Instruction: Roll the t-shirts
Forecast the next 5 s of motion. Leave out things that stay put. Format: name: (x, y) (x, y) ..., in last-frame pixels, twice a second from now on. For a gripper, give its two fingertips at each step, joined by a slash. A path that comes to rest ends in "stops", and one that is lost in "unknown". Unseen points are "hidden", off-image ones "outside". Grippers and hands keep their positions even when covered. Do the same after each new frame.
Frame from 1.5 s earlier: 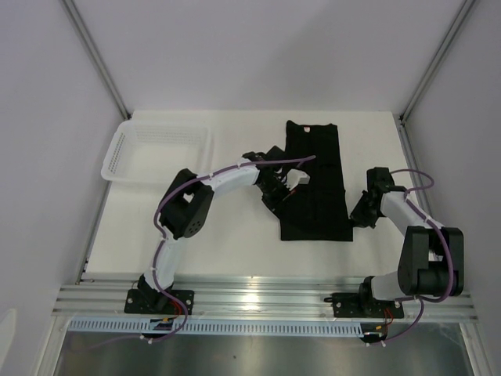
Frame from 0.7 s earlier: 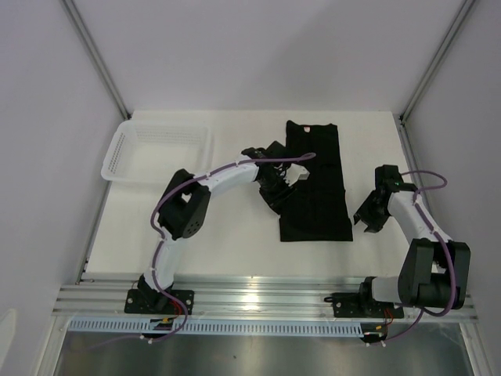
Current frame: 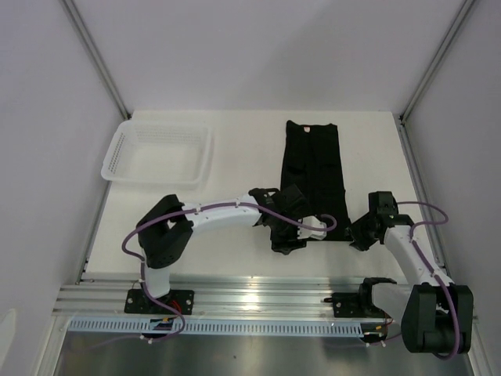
black t-shirt: (315, 183) (315, 183) (315, 183) (314, 184) (310, 191) (306, 197) (303, 200) (299, 202) stops
robot's left gripper: (288, 240)/(287, 253) (288, 238)/(287, 252) (289, 237)/(289, 247) (289, 238)/(289, 238) (281, 240)/(281, 240) (271, 251)/(271, 251) (261, 262)/(261, 262) (263, 244)/(263, 244) (263, 235)/(263, 235) (264, 234)/(264, 234) (265, 230)/(265, 230)
robot's right gripper: (345, 235)/(351, 243) (346, 235)/(352, 243) (348, 238)/(353, 244) (351, 239)/(352, 240) (350, 239)/(350, 239) (341, 253)/(341, 253) (334, 261)/(334, 261) (330, 248)/(330, 248) (330, 242)/(330, 242) (328, 233)/(331, 236) (328, 230)/(332, 232)

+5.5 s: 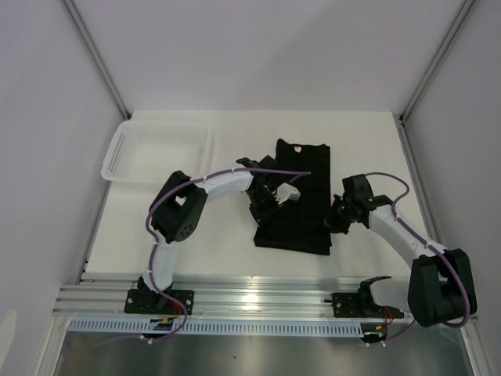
black t-shirt: (298, 201) (298, 201) (298, 201) (298, 201) (298, 200) (299, 198) (299, 197) (299, 197) (298, 199) (295, 207) (294, 211)
robot's left gripper: (265, 228)/(266, 230) (270, 218)/(272, 222) (261, 240)/(258, 255) (265, 237)/(261, 252) (263, 242)/(263, 242) (266, 239)/(266, 239) (265, 239)/(265, 239) (266, 239)/(266, 239) (264, 242)/(264, 242) (256, 252)/(256, 252) (262, 240)/(262, 240)
robot's right gripper: (318, 229)/(318, 229) (314, 238)/(314, 238) (315, 232)/(316, 233) (316, 226)/(319, 227) (328, 200)/(335, 201) (329, 238)/(333, 227) (322, 260)/(322, 247) (323, 254)/(323, 244) (322, 249)/(322, 249) (321, 261)/(321, 261) (319, 255)/(319, 255)

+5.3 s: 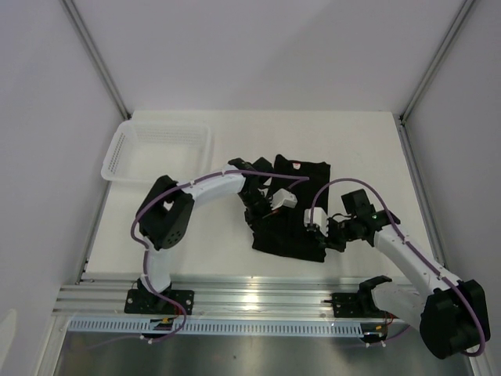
robot's left gripper: (262, 237)/(262, 237) (260, 233)/(260, 234) (261, 225)/(262, 230) (260, 214)/(262, 219) (260, 229)/(261, 230) (265, 232)/(266, 234) (261, 223)/(264, 227) (256, 236)/(257, 245) (260, 235)/(259, 249) (258, 241)/(258, 244) (257, 239)/(257, 239)
robot's right gripper: (318, 245)/(318, 245) (321, 236)/(321, 236) (323, 236)/(324, 234) (323, 232)/(327, 221) (317, 216)/(317, 216) (312, 221)/(312, 221) (313, 244)/(315, 235) (317, 260)/(318, 247) (319, 260)/(319, 248) (318, 256)/(318, 253) (318, 258)/(318, 258)

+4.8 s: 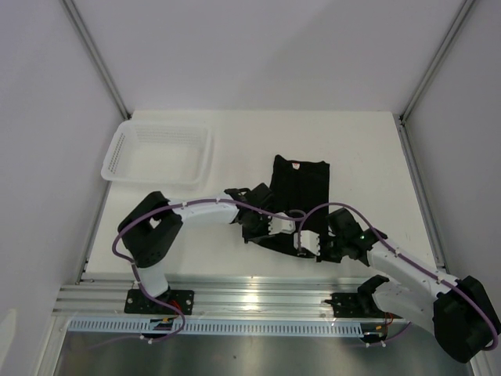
black t-shirt: (295, 209) (289, 219) (285, 228) stops
robot's left gripper: (258, 242)/(258, 242) (251, 248)/(251, 248) (247, 255)/(247, 255) (249, 242)/(249, 242) (248, 235)/(248, 235) (250, 226)/(251, 229) (252, 223)/(253, 225) (258, 233)/(260, 236) (255, 221)/(258, 224) (225, 116)/(242, 144) (235, 217)/(235, 244)
robot's right gripper: (318, 255)/(318, 255) (312, 260)/(312, 260) (314, 269)/(314, 269) (311, 248)/(311, 248) (313, 239)/(313, 239) (312, 235)/(316, 225) (309, 221)/(309, 221) (307, 244)/(307, 244) (310, 227)/(311, 224) (322, 162)/(345, 141) (305, 233)/(317, 210)

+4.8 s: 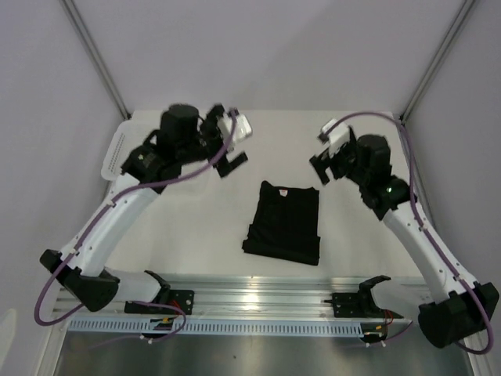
black t-shirt: (284, 226) (284, 226) (284, 226) (284, 226) (283, 227) (274, 240) (271, 244) stops
robot's left gripper: (231, 130)/(246, 160) (253, 236)/(247, 263) (256, 240)/(252, 261) (253, 241)/(252, 255) (251, 250)/(251, 250) (241, 264)/(241, 264) (236, 268)/(236, 268) (238, 254)/(238, 255) (238, 247)/(238, 253) (238, 230)/(240, 239) (243, 238)/(244, 245)
robot's right gripper: (313, 165)/(334, 146) (313, 264)/(319, 240) (313, 264)/(317, 243) (312, 267)/(315, 250) (314, 260)/(314, 259) (309, 268)/(309, 267) (305, 266)/(305, 265) (304, 258)/(304, 258) (306, 253)/(308, 245) (311, 244)/(316, 232) (295, 246)/(295, 245)

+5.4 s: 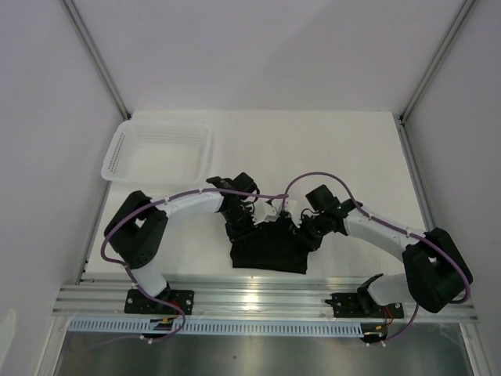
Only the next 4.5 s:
black t-shirt: (271, 242) (271, 242) (271, 242) (272, 242) (272, 239) (272, 237) (270, 239) (268, 253) (264, 257) (262, 255)
robot's left gripper: (242, 242)/(244, 249) (242, 235)/(244, 245) (234, 255)/(233, 267) (238, 261)/(238, 261) (238, 256)/(238, 256) (242, 253)/(242, 253) (241, 253)/(241, 253) (237, 264)/(237, 264) (231, 261)/(231, 261) (229, 252)/(229, 252)
robot's right gripper: (297, 251)/(298, 250) (301, 242)/(305, 231) (306, 245)/(310, 233) (306, 253)/(309, 240) (303, 267)/(302, 252) (303, 272)/(301, 256) (303, 264)/(303, 264) (303, 267)/(303, 267) (298, 260)/(298, 260) (293, 244)/(293, 244)

